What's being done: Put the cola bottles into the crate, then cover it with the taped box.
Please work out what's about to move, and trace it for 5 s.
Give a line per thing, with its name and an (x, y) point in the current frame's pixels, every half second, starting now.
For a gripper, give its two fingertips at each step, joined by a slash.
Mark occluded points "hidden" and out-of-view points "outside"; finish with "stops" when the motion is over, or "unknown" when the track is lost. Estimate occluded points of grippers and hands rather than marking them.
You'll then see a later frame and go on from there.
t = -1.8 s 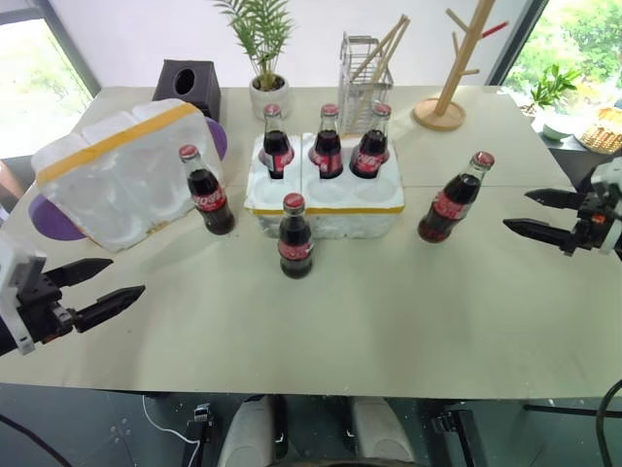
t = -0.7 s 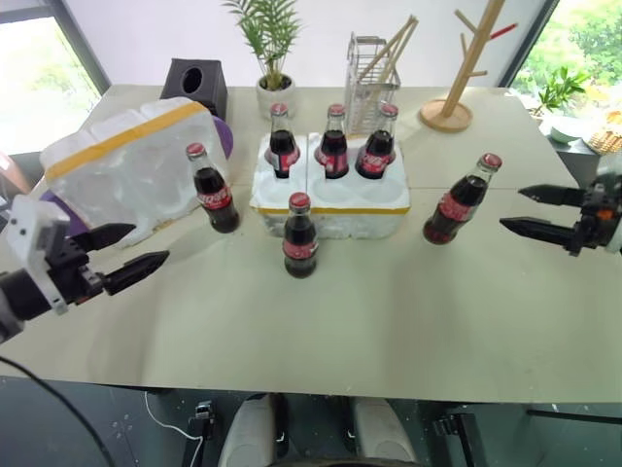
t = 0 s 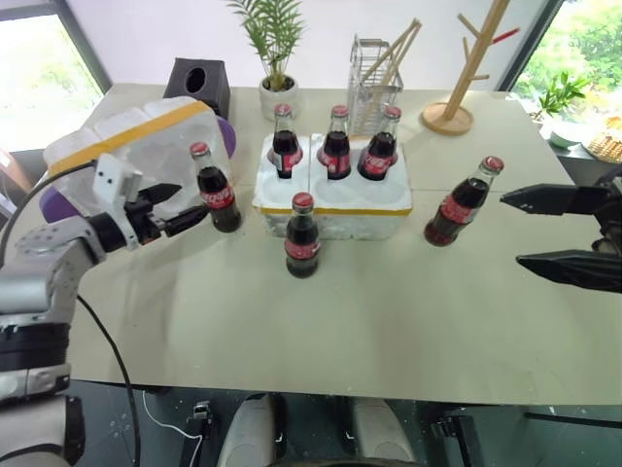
glass cola bottle: (218, 190) (218, 190) (223, 128) (244, 114) (276, 159) (282, 176) (286, 179) (283, 178) stops
glass cola bottle: (302, 237) (302, 237) (308, 237) (308, 236) (303, 235) (304, 235) (306, 235) (303, 236) (323, 158) (332, 138) (334, 150)
left gripper: (182, 187)/(211, 207) (210, 187)/(235, 202) (222, 130)/(247, 148) (246, 116)/(269, 137) (272, 152)/(291, 178) (241, 176)/(258, 210) (194, 211)/(208, 253) (206, 218)/(222, 262) (214, 211)/(231, 255) (216, 197)/(235, 241) (214, 177)/(237, 220)
right gripper: (500, 199)/(515, 259) (469, 182)/(483, 242) (466, 170)/(464, 222) (463, 165)/(450, 210) (453, 173)/(437, 215) (412, 193)/(397, 235) (343, 219)/(331, 257) (303, 225)/(288, 256) (312, 161)/(289, 190) (324, 139)/(301, 163) (329, 150)/(308, 170)

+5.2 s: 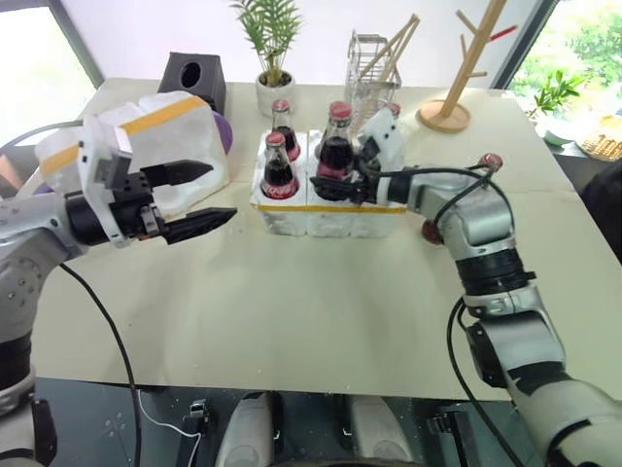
glass cola bottle: (279, 177) (285, 177) (281, 178) (281, 178) (279, 177) (280, 177) (283, 177) (283, 177) (288, 176) (294, 175) (294, 175)
glass cola bottle: (334, 159) (339, 178) (334, 179) (334, 179) (334, 179) (336, 179) (338, 178) (338, 178) (343, 178) (349, 178) (349, 178)
glass cola bottle: (459, 201) (466, 203) (459, 201) (460, 202) (453, 188) (418, 124) (395, 163) (389, 181) (394, 181) stops
white foam box with yellow tape: (134, 164) (142, 162) (137, 166) (137, 166) (134, 165) (136, 165) (139, 163) (139, 163) (143, 163) (148, 161) (148, 161)
left gripper: (213, 167)/(237, 210) (233, 174)/(255, 216) (269, 170)/(288, 215) (289, 169)/(303, 217) (290, 170)/(305, 219) (273, 165)/(292, 211) (263, 165)/(284, 210) (255, 165)/(276, 208) (127, 186)/(163, 221) (0, 209)/(51, 235) (62, 189)/(85, 210)
right gripper: (330, 160)/(310, 179) (367, 161)/(339, 184) (475, 225)/(440, 244) (464, 194)/(429, 205) (454, 180)/(419, 192) (409, 121)/(376, 138) (394, 153)/(362, 170) (399, 155)/(364, 172) (406, 135)/(385, 173) (397, 130)/(389, 183) (418, 138)/(410, 193)

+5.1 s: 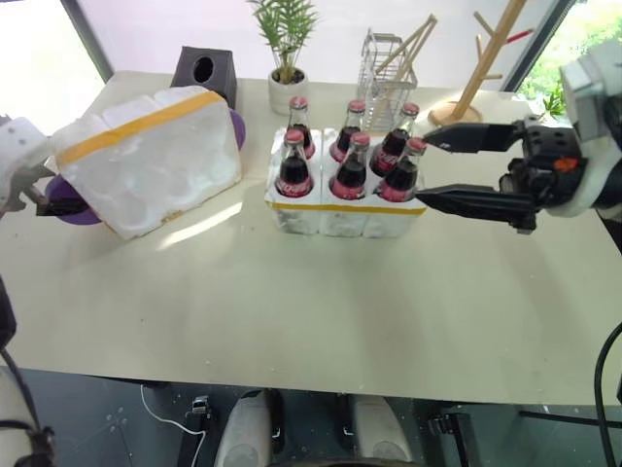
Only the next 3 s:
white foam box with yellow tape: (148, 161) (161, 147) (181, 92) (299, 9) (339, 31) (366, 86) (368, 139)
left gripper: (74, 185)/(91, 205) (92, 179)/(107, 195) (105, 134)/(118, 147) (185, 28)/(192, 41) (223, 35)/(231, 50) (254, 73)/(261, 86) (273, 134)/(271, 157)
right gripper: (422, 139)/(414, 195) (423, 147)/(411, 199) (435, 160)/(421, 209) (466, 162)/(447, 207) (470, 167)/(449, 208) (474, 171)/(450, 209) (475, 169)/(451, 207)

